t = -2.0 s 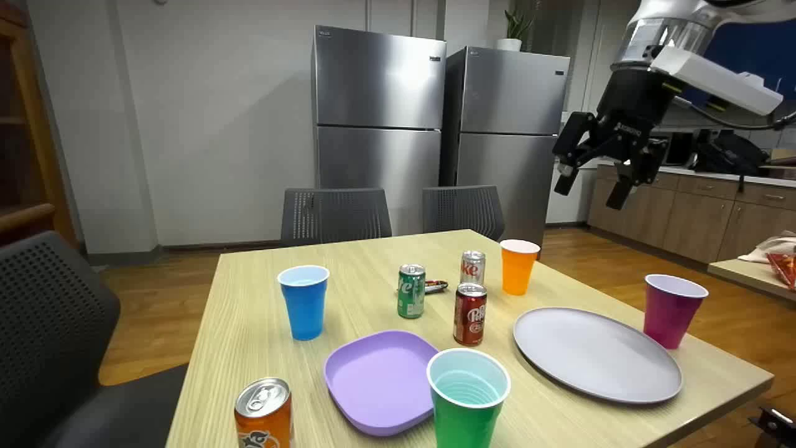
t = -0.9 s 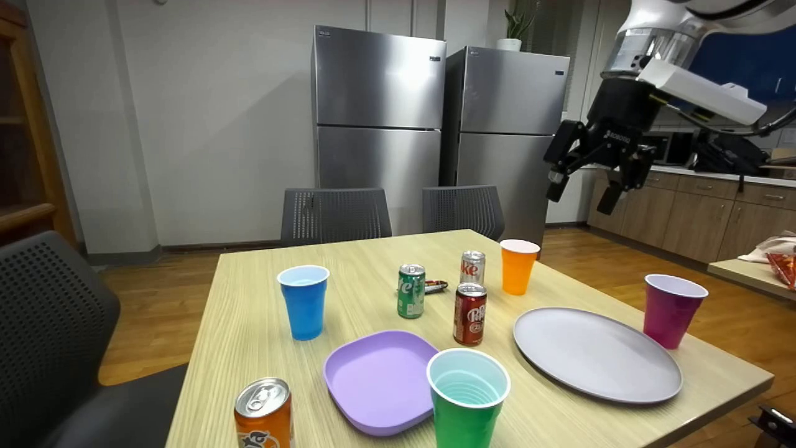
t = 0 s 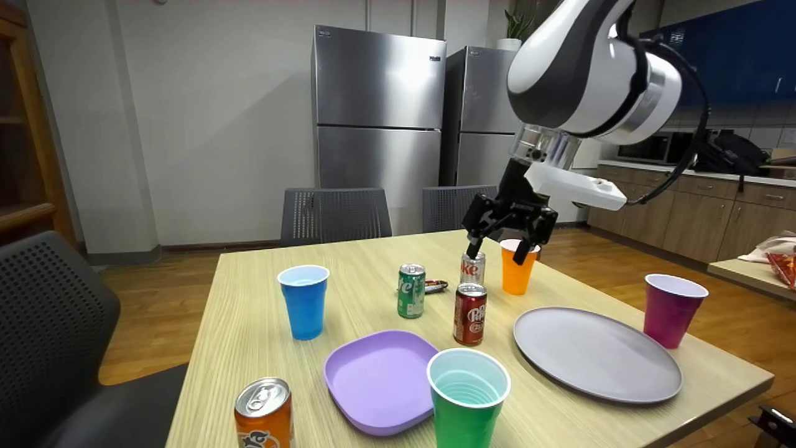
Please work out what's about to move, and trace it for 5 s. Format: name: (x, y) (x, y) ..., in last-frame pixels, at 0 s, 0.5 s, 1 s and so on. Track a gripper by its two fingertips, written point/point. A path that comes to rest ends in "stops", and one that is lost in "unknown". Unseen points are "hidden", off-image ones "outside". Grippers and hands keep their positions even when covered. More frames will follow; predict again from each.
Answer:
dark red Dr Pepper can: (469, 315) (469, 315) (469, 315) (469, 315) (469, 315) (465, 311) (460, 304) (454, 298) (441, 298) (426, 300) (422, 314)
gripper: (514, 262)/(473, 258) (495, 274)/(457, 275) (488, 275)/(453, 279) (485, 282)/(450, 288) (485, 291)/(451, 299) (483, 292)/(453, 300) (480, 295)/(458, 301) (467, 283)/(445, 289) (442, 260)/(416, 263) (433, 271)/(406, 274) (435, 289)/(408, 295)

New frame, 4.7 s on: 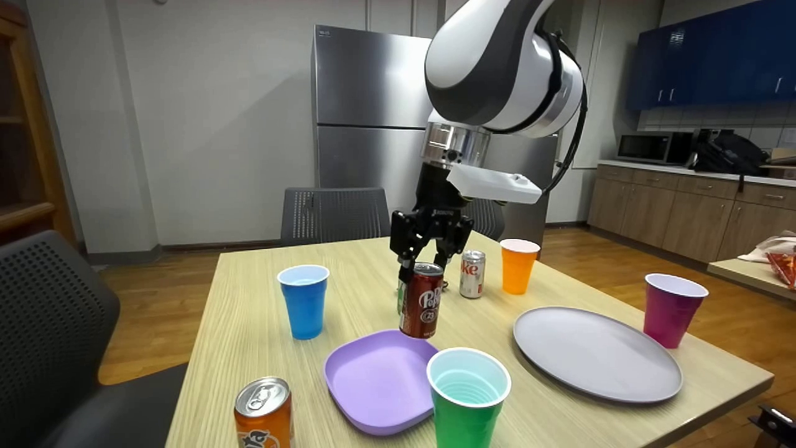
dark red Dr Pepper can: (422, 301) (422, 320) (423, 340) (424, 344) (427, 353) stops
gripper: (434, 277)/(407, 281) (435, 296)/(408, 303) (434, 313)/(408, 321) (434, 318)/(408, 327) (436, 320)/(410, 331) (442, 311)/(403, 325) (439, 300)/(400, 312) (440, 303)/(400, 315) (440, 303)/(400, 315) (432, 289)/(396, 306) (376, 278)/(336, 299)

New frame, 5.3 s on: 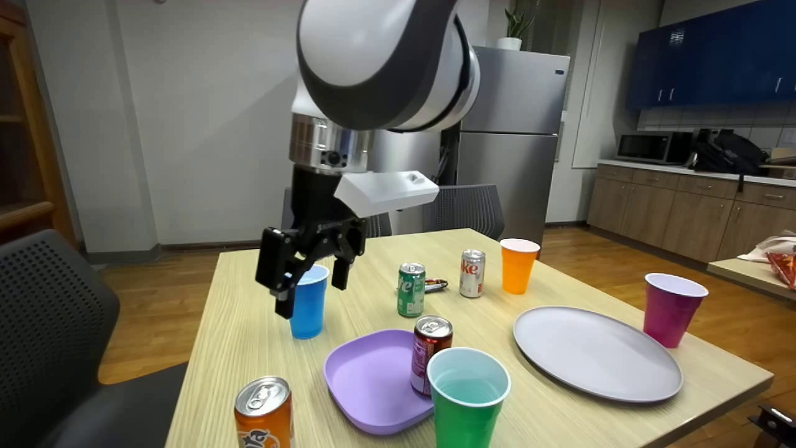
orange Fanta can: (265, 427) (265, 427) (265, 427) (265, 427) (266, 422) (267, 415) (273, 402) (305, 353) (327, 349) (351, 350) (370, 362)
gripper: (337, 287)/(290, 313) (291, 325)/(241, 368) (284, 345)/(242, 397) (281, 365)/(242, 422) (281, 376)/(245, 435) (273, 386)/(248, 428) (276, 364)/(251, 400) (311, 319)/(290, 345) (331, 310)/(311, 334) (355, 317)/(336, 342) (376, 330)/(357, 355)

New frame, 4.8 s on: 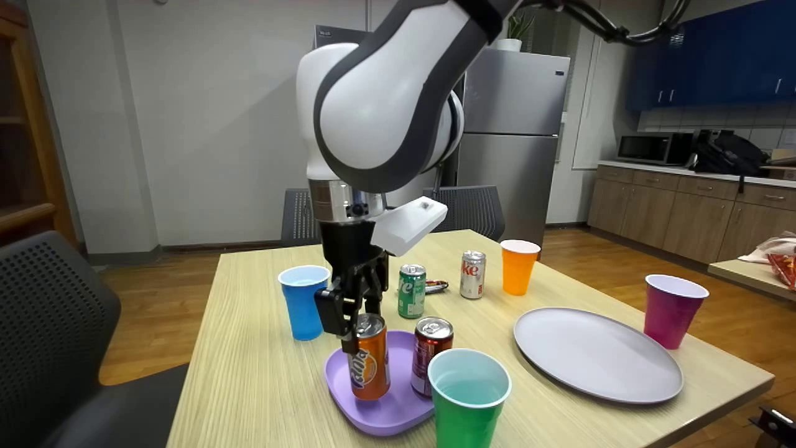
orange Fanta can: (368, 357) (373, 369) (373, 375) stops
gripper: (371, 325)/(352, 349) (377, 336)/(358, 361) (380, 325)/(350, 361) (378, 307)/(344, 338) (387, 285)/(353, 310) (387, 285)/(353, 310) (391, 287)/(352, 310) (375, 276)/(329, 293) (361, 271)/(312, 280) (350, 276)/(301, 279) (346, 281)/(298, 283)

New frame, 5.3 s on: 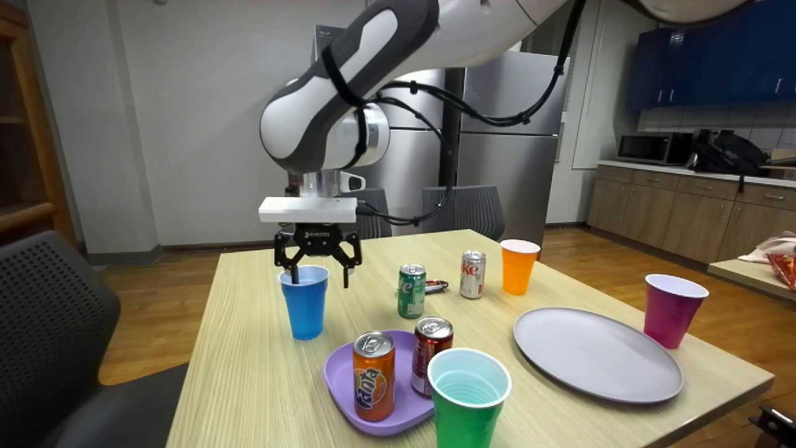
blue plastic cup: (305, 302) (304, 302) (295, 300) (290, 283) (297, 250) (331, 234) (384, 238) (436, 246) (485, 268) (521, 285) (541, 299)
gripper: (344, 286)/(297, 288) (328, 293)/(308, 294) (315, 291)/(313, 291) (309, 276)/(307, 276) (314, 242)/(312, 242) (352, 221)/(350, 221) (403, 218)/(401, 218) (464, 233)/(462, 234) (513, 257)/(510, 257) (550, 274)/(548, 274) (569, 288)/(566, 288)

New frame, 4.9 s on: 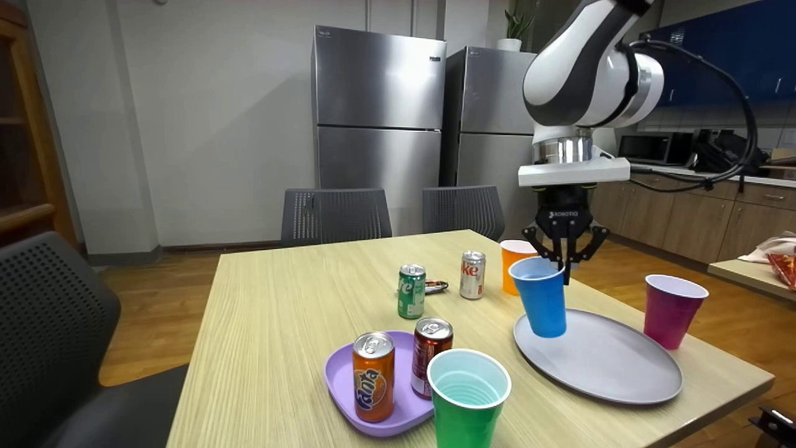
blue plastic cup: (541, 296) (542, 306) (538, 309) (542, 311) stops
gripper: (566, 284)/(564, 284) (569, 297)/(566, 297) (560, 302)/(558, 302) (574, 305)/(548, 300) (589, 286)/(536, 278) (591, 264)/(539, 259) (592, 267)/(539, 262) (596, 265)/(543, 260) (596, 252)/(546, 246) (565, 250)/(521, 243) (527, 249)/(488, 241)

